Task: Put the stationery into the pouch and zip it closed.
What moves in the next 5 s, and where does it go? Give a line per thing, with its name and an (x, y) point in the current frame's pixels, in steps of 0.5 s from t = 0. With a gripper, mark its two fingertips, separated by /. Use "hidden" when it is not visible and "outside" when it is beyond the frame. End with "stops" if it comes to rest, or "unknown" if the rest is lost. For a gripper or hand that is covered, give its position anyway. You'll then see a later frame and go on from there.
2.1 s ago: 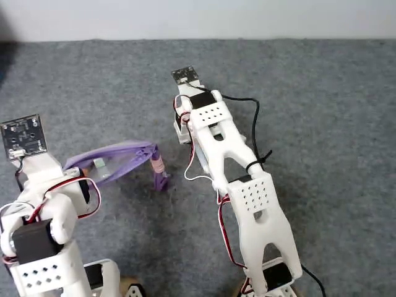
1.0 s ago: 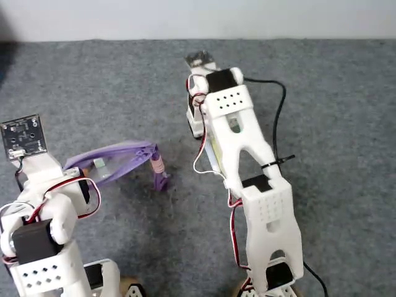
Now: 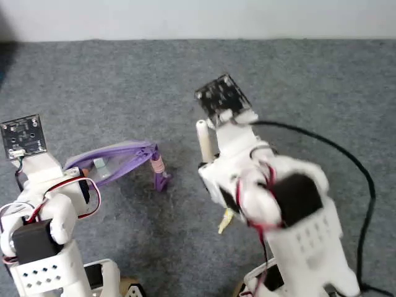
cream pen: (207, 152) (174, 152) (127, 161) (106, 161) (100, 162) stops
yellow pen: (235, 197) hidden (235, 197) (235, 197) (235, 197) (235, 197) (235, 197) (235, 197) (236, 199) (233, 200) (220, 196)
right gripper: (202, 162)/(217, 155) (167, 154)/(185, 147) (118, 166)/(131, 150) (112, 166)/(127, 145) (156, 159)/(170, 145) (198, 157)/(213, 152) (222, 166)/(243, 162) (228, 174)/(250, 172) (232, 178)/(245, 176) (229, 176)/(237, 174) (211, 169)/(222, 165)

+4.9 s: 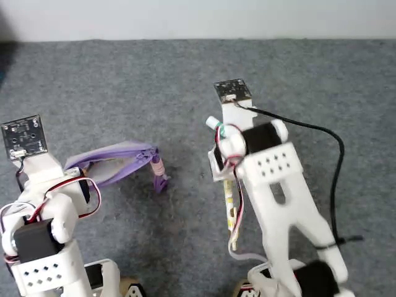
yellow pen: (230, 201) (180, 177) (116, 129) (96, 150) (99, 162) stops
green and white glue stick: (226, 132) hidden hidden (226, 132) (226, 132) hidden (226, 132) hidden hidden (212, 138) (195, 156)
right gripper: (223, 172)/(232, 170) (166, 156)/(180, 147) (104, 113)/(121, 103) (82, 145)/(92, 132) (97, 134)/(106, 121) (183, 124)/(197, 117) (215, 134)/(231, 124) (220, 136)/(232, 126) (222, 135)/(230, 127) (206, 139)/(215, 131) (186, 154)/(196, 146)

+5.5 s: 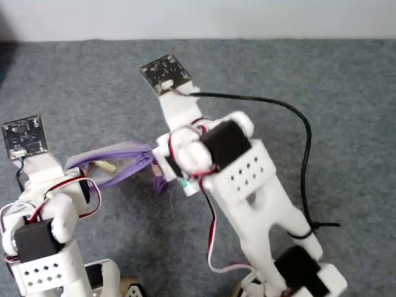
green and white glue stick: (178, 174) (147, 163) (116, 152) (97, 151) (95, 165) stops
right gripper: (166, 170)/(177, 161) (133, 160)/(147, 149) (101, 150)/(117, 137) (86, 148)/(104, 131) (97, 159)/(115, 135) (131, 167)/(140, 155) (146, 175)/(159, 164) (151, 180)/(167, 166) (149, 177)/(165, 164) (148, 174)/(162, 162) (149, 171)/(162, 160)

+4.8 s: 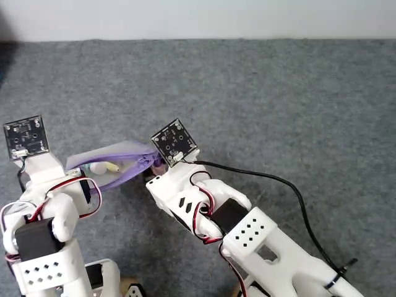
clear pouch with purple zipper: (114, 165) (114, 165) (117, 159) (116, 164) (112, 178) (103, 166) (109, 156) (112, 146) (163, 153) (190, 151) (192, 145)
cream pen: hidden hidden (119, 157) hidden hidden (104, 163) hidden (116, 147) hidden hidden hidden
yellow pen: (103, 165) (103, 165) (107, 164) (109, 168) (109, 176) (103, 168) (110, 158) (115, 149) hidden hidden hidden
green and white glue stick: (93, 167) (93, 167) (98, 166) (100, 170) (101, 178) (92, 169) (99, 165) (103, 146) hidden (189, 145) (189, 145)
orange-capped pen: hidden hidden hidden hidden (83, 189) hidden hidden (85, 134) (167, 144) (206, 141) (205, 135)
left gripper: (73, 173)/(78, 171) (73, 172)/(78, 171) (61, 167)/(82, 159) (48, 163)/(78, 153) (39, 163)/(66, 154) (73, 160)/(95, 158) (83, 177)/(110, 176) (66, 160)/(91, 156) (97, 133)/(123, 132) (113, 134)/(135, 138) (121, 143)/(141, 152)
right gripper: (147, 173)/(161, 161) (152, 170)/(164, 159) (164, 159)/(175, 147) (163, 155)/(173, 142) (150, 159)/(158, 145) (135, 138)/(143, 126) (140, 123)/(150, 109) (157, 163)/(166, 151) (161, 185)/(170, 174) (171, 176)/(182, 164) (178, 167)/(189, 152)

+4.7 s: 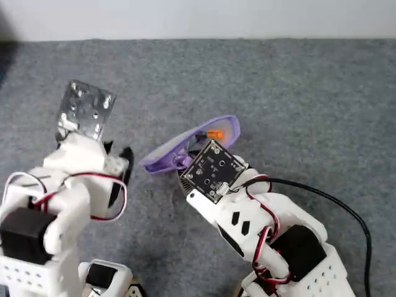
clear pouch with purple zipper: (192, 146) (192, 144) (192, 143) (192, 142) (189, 116) (188, 119) (184, 116) (187, 114) (205, 114) (210, 122) (220, 147)
cream pen: hidden hidden hidden hidden hidden hidden hidden hidden hidden (187, 148) (193, 161)
yellow pen: hidden hidden hidden hidden hidden hidden hidden hidden hidden (189, 147) (196, 159)
green and white glue stick: (189, 145) (188, 144) (188, 143) (188, 142) hidden hidden hidden hidden hidden (195, 139) (200, 152)
orange-capped pen: (205, 135) (205, 134) (205, 134) (205, 134) (194, 111) (195, 111) hidden hidden (204, 106) (208, 114) (209, 126)
left gripper: (112, 141)/(129, 147) (127, 145)/(150, 156) (141, 149)/(170, 164) (157, 156)/(175, 168) (166, 142)/(171, 144) (166, 145)/(171, 147) (158, 142)/(163, 144) (158, 141)/(163, 143) (148, 143)/(153, 145) (148, 140)/(169, 149) (106, 136)/(135, 141)
right gripper: (178, 167)/(189, 153) (178, 166)/(189, 152) (178, 165)/(189, 151) (179, 165)/(189, 150) (183, 159)/(194, 145) (197, 124)/(209, 109) (206, 99)/(216, 88) (218, 72)/(230, 61) (249, 67)/(259, 59) (254, 84)/(264, 77) (275, 112)/(285, 106)

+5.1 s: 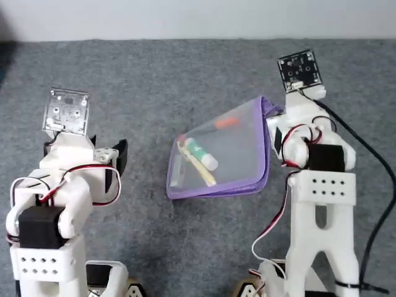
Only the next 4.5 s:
clear pouch with purple zipper: (223, 152) (217, 172) (213, 185) (213, 190) (213, 195) stops
cream pen: (194, 165) (190, 171) (187, 176) (188, 179) (190, 181) stops
yellow pen: (197, 162) (192, 170) (190, 177) (195, 182) (199, 186) stops
green and white glue stick: (201, 155) (198, 164) (197, 171) (201, 175) (205, 180) stops
orange-capped pen: (209, 129) (210, 140) (212, 150) (213, 156) (215, 163) (216, 165) stops
pale green eraser: (177, 171) (170, 171) (166, 172) (167, 172) (169, 173) stops
left gripper: (95, 135)/(126, 139) (96, 144)/(125, 148) (98, 152)/(126, 156) (102, 161)/(130, 164) (107, 169)/(133, 171) (111, 180)/(128, 181) (114, 192)/(119, 193) (116, 199)/(121, 200) stops
right gripper: (280, 118)/(290, 113) (279, 143)/(294, 138) (277, 163)/(297, 158) (274, 176)/(296, 171) (272, 188)/(295, 183) (270, 201)/(289, 197) (272, 210)/(283, 208) stops

